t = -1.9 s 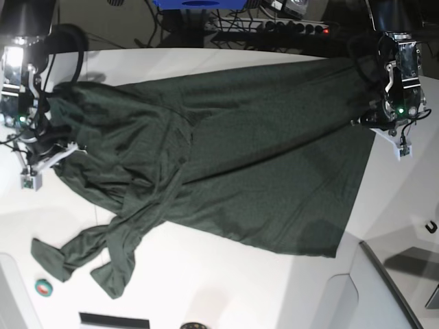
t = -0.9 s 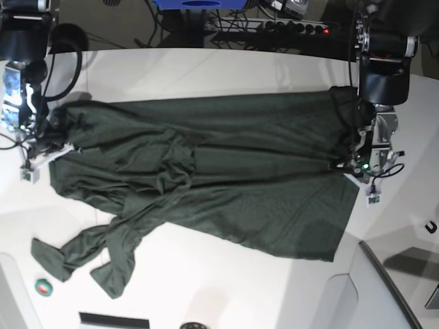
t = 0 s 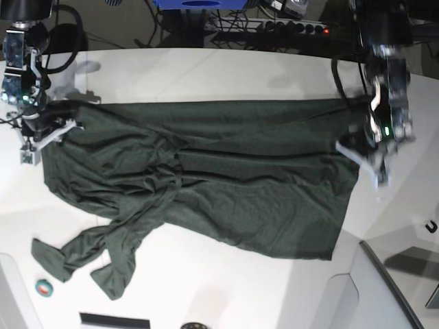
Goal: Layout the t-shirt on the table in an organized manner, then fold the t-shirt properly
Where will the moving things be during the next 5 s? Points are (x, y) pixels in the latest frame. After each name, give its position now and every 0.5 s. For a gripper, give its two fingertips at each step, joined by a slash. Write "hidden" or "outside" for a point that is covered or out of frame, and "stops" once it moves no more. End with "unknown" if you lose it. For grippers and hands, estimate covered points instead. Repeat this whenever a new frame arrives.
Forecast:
robot's left gripper: (358, 151)/(358, 151) (407, 96)/(407, 96) (407, 86)/(407, 86) (405, 86)/(405, 86) (405, 86)/(405, 86) (406, 87)/(405, 87) (411, 90)/(410, 90) (417, 100)/(417, 100) (398, 112)/(398, 112) (402, 98)/(402, 98) (403, 99)/(403, 99)
robot's right gripper: (67, 148)/(55, 146) (97, 147)/(85, 147) (107, 160)/(85, 160) (111, 154)/(104, 154) (110, 149)/(108, 149) (114, 112)/(112, 112) (116, 82)/(115, 82) (106, 82)/(105, 82) (116, 157)/(97, 157) (106, 170)/(92, 169) (104, 163)/(94, 162)

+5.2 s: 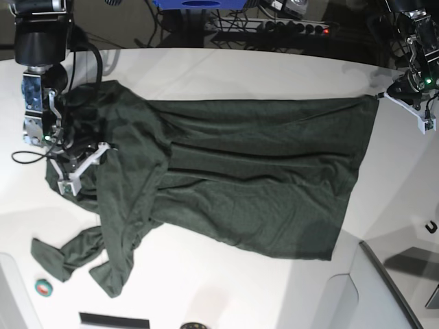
dark green long-sleeved t-shirt: (202, 173) (202, 173) (202, 173) (202, 173) (202, 172) (202, 172) (203, 164) (204, 156) (204, 155) (203, 156) (199, 158)
robot's left gripper: (403, 99)/(403, 99) (403, 99)/(403, 99) (402, 99)/(402, 99) (402, 99)/(402, 99) (402, 99)/(402, 100) (383, 119)/(383, 119) (355, 127)/(354, 127) (363, 103)/(363, 103) (373, 149)/(373, 149) (349, 167)/(349, 167) (337, 177)/(337, 177)
robot's right gripper: (106, 162)/(93, 161) (108, 161)/(95, 161) (115, 155)/(113, 155) (116, 155)/(114, 155) (134, 107)/(133, 107) (113, 115)/(111, 115) (87, 107)/(86, 107) (75, 81)/(74, 81) (47, 146)/(46, 146) (66, 179)/(65, 179) (41, 189)/(40, 188)

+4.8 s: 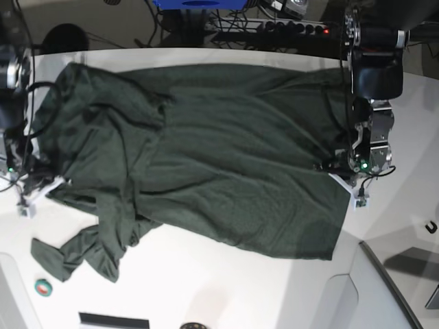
dark green long-sleeved t-shirt: (201, 157) (195, 160) (189, 163) (183, 166) (183, 166) (183, 166) (183, 166) (184, 165) (183, 166) (180, 168) (178, 170)
robot's left gripper: (342, 170)/(342, 170) (333, 190)/(332, 190) (331, 123)/(331, 123) (382, 92)/(381, 92) (366, 63)/(348, 71) (357, 72)/(338, 80) (346, 85)/(326, 93) (336, 78)/(335, 79) (351, 91)/(350, 91) (353, 125)/(353, 125) (352, 136)/(351, 137)
robot's right gripper: (55, 189)/(54, 188) (39, 194)/(38, 194) (46, 150)/(45, 150) (47, 131)/(46, 131) (49, 124)/(48, 123) (56, 123)/(55, 123) (57, 118)/(56, 118) (57, 115)/(56, 115) (57, 115)/(56, 115) (57, 114)/(56, 114) (62, 115)/(61, 115)

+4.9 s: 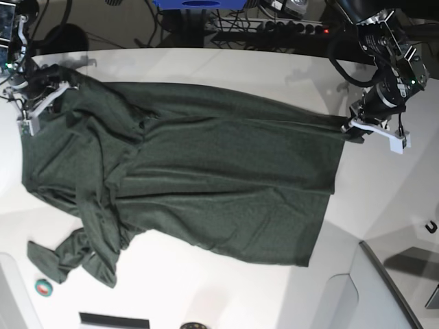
robot's left gripper: (352, 133)/(352, 133) (342, 140)/(342, 140) (378, 126)/(358, 142) (386, 122)/(365, 137) (386, 122)/(365, 137) (386, 122)/(365, 137) (386, 122)/(365, 137) (386, 122)/(365, 137) (386, 122)/(365, 137) (386, 117)/(365, 132) (397, 110)/(377, 127)
robot's right gripper: (62, 114)/(61, 114) (66, 99)/(56, 100) (71, 88)/(55, 89) (82, 86)/(65, 88) (73, 83)/(70, 83) (73, 91)/(61, 92) (72, 87)/(64, 87) (67, 94)/(66, 94) (59, 113)/(58, 113) (44, 150)/(43, 150) (62, 131)/(48, 131)

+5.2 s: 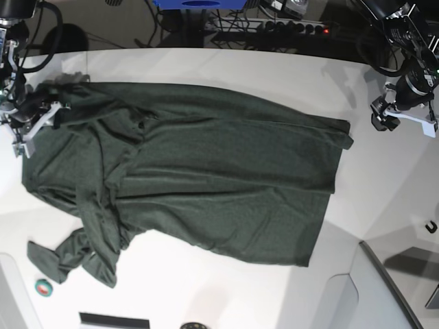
robot's right gripper: (63, 129)/(49, 130) (59, 121)/(55, 121) (56, 126)/(56, 126) (69, 119)/(55, 119) (62, 121)/(59, 121) (64, 133)/(54, 133) (64, 121)/(59, 121) (60, 130)/(59, 130) (57, 148)/(56, 148) (67, 127)/(52, 127) (60, 126)/(59, 126)

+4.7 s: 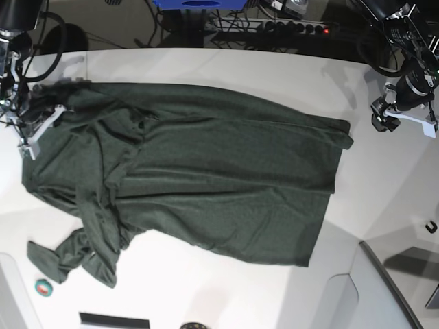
robot's left gripper: (397, 110)/(377, 127) (397, 110)/(377, 127) (397, 110)/(378, 127) (397, 110)/(378, 127) (397, 110)/(378, 127) (397, 111)/(377, 127) (369, 130)/(367, 132) (373, 102)/(373, 102) (365, 102)/(338, 112) (354, 117)/(337, 126) (350, 122)/(337, 131)
robot's right gripper: (63, 126)/(57, 126) (59, 134)/(58, 134) (57, 149)/(56, 149) (72, 155)/(71, 155) (71, 156)/(70, 156) (79, 158)/(73, 159) (16, 135)/(7, 127) (28, 124)/(20, 116) stops

